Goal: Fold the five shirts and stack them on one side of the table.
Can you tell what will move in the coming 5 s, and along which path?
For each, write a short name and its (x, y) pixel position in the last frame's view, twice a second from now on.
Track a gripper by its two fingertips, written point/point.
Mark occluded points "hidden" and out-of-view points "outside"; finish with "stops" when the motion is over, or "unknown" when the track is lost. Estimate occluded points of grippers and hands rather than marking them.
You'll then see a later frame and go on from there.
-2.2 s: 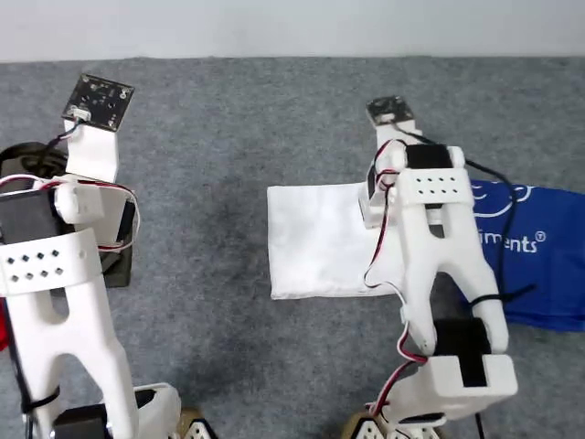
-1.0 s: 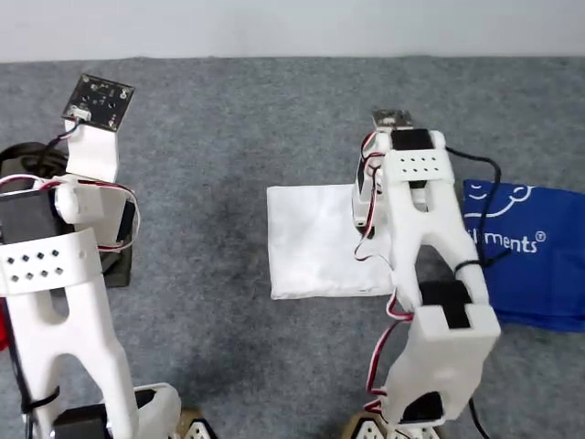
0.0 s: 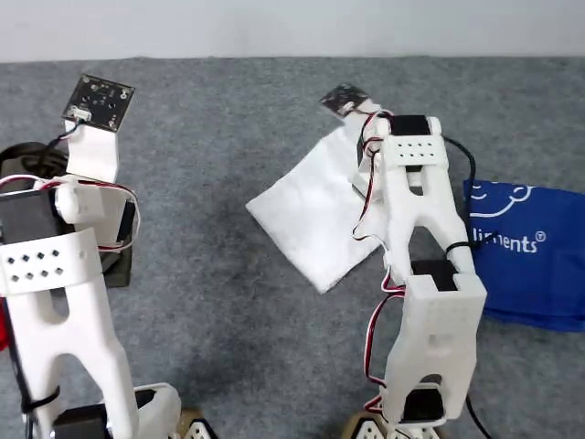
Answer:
folded white shirt: (333, 209) (335, 204) (335, 204) (335, 204) (342, 201) (358, 194) (414, 196) (476, 204) (519, 227) (541, 244) (544, 247)
right gripper: (378, 212)/(387, 206) (371, 186)/(389, 175) (346, 170)/(373, 169) (330, 186)/(358, 192) (344, 201)/(365, 205) (380, 190)/(390, 193) (421, 184)/(429, 184) (481, 189)/(488, 188) (533, 212)/(541, 211) (565, 235)/(573, 233) (557, 234)/(575, 229)

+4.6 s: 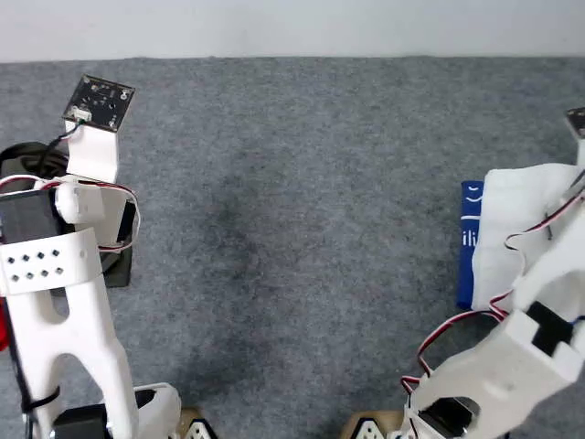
right gripper: (567, 236)/(574, 234) (555, 234)/(575, 229) outside outside outside outside (506, 225)/(534, 218) (520, 204)/(547, 199) (538, 220)/(565, 219) (501, 210)/(528, 204) (463, 207)/(489, 202)

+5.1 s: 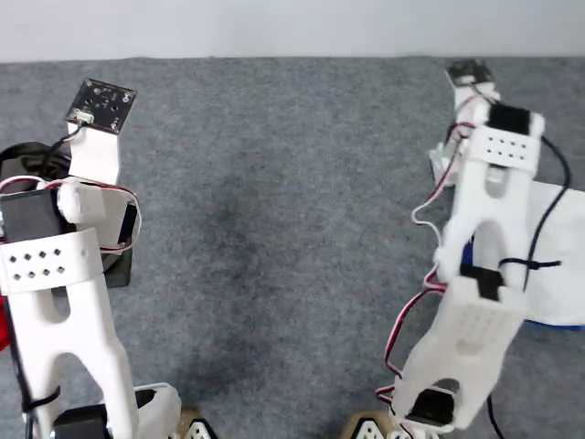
dark green printed shirt: (64, 219) (64, 219) (64, 219) (64, 219) (82, 217) (118, 216) (191, 225) (223, 233) (179, 238) (138, 249) (146, 263)
left gripper: (112, 249)/(103, 247) (115, 263)/(103, 261) (112, 264)/(91, 262) (109, 263)/(78, 261) (142, 239)/(122, 236) (197, 221)/(190, 218) (262, 244)/(256, 238) (235, 246)/(229, 241) (114, 234)/(107, 232) (42, 258)/(35, 259) (60, 274)/(38, 279)
right gripper: (445, 190)/(471, 185) (409, 190)/(433, 187) (416, 217)/(439, 217) (433, 251)/(456, 253) (437, 255)/(460, 258) (441, 255)/(463, 258) (448, 271)/(471, 275) (452, 287)/(474, 290) (449, 284)/(472, 287) (440, 278)/(463, 280) (435, 275)/(458, 275)

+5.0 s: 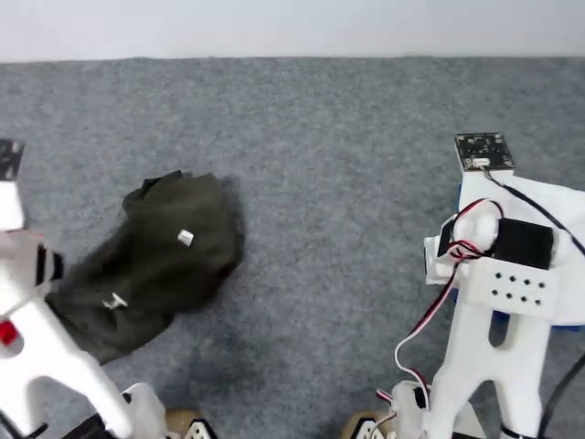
dark green printed shirt: (146, 263) (150, 263) (152, 263) (152, 262) (154, 258) (160, 233) (179, 154) (182, 190) (184, 226) (185, 241) (184, 241)
left gripper: (60, 274)/(38, 279) (120, 257)/(95, 255) (159, 237)/(132, 232) (157, 213)/(127, 209) (161, 200)/(142, 197) (171, 168)/(163, 165) (187, 80)/(179, 77) (145, 135)/(133, 133) (104, 189)/(88, 190) (53, 223)/(36, 229) (20, 239)/(2, 248)
right gripper: (435, 275)/(458, 275) (433, 281)/(456, 281) (431, 285)/(454, 284) (431, 285)/(454, 284) (431, 286)/(454, 285) (431, 286)/(454, 285) (427, 286)/(450, 285) (404, 287)/(427, 282) (381, 288)/(404, 280) (332, 288)/(354, 274) (290, 286)/(311, 267)

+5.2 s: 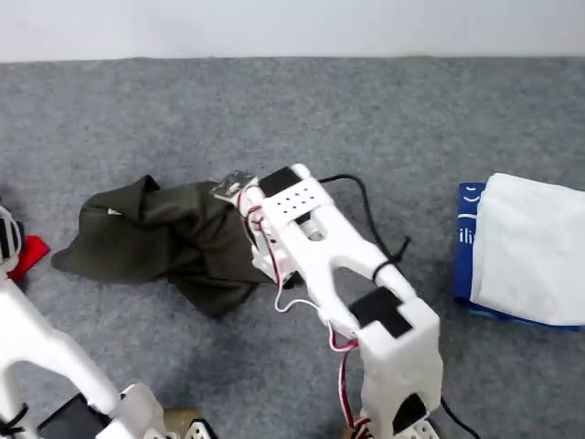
dark green printed shirt: (184, 241) (184, 241) (184, 240) (187, 229) (249, 219) (294, 188) (311, 195) (315, 199) stops
left gripper: (20, 242)/(2, 252) (23, 244)/(3, 253) (34, 249)/(12, 256) (48, 251)/(24, 256) (104, 257)/(75, 256) (112, 256)/(82, 255) (131, 258)/(100, 256) (197, 257)/(167, 245) (251, 255)/(225, 237) (249, 252)/(236, 242) (228, 226)/(222, 220)
right gripper: (288, 284)/(309, 265) (286, 289)/(299, 277) (289, 274)/(296, 269) (311, 178)/(318, 173) (358, 146)/(364, 140) (405, 25)/(414, 20) (372, 18)/(381, 13) (369, 25)/(378, 19) (372, 29)/(381, 23) (373, 29)/(382, 23) (392, 43)/(401, 37)

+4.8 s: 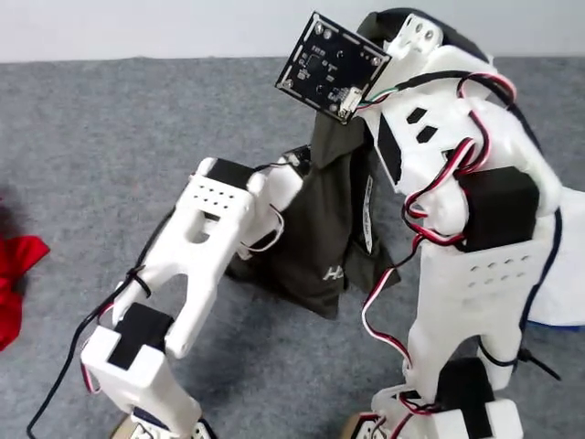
dark green printed shirt: (316, 201) (319, 200) (294, 174) (261, 142) (274, 146) (288, 252) (280, 239) (273, 222) (270, 206) (272, 247) (273, 260)
left gripper: (249, 251)/(242, 245) (204, 197)/(198, 192) (128, 123)/(121, 119) (44, 44)/(35, 41) (2, 71)/(0, 60) (4, 176)/(0, 165) (64, 144)/(58, 137) (111, 111)/(103, 106) (111, 98)/(104, 93) (133, 187)/(128, 181) (133, 241)/(127, 234)
right gripper: (373, 29)/(382, 23) (414, 60)/(422, 53) (452, 41)/(461, 36) (489, 11)/(498, 6) (532, 5)/(543, 3) (561, 59)/(572, 57) (473, 45)/(482, 41) (401, 31)/(409, 25) (394, 38)/(402, 32) (388, 146)/(394, 139) (389, 229)/(394, 221)

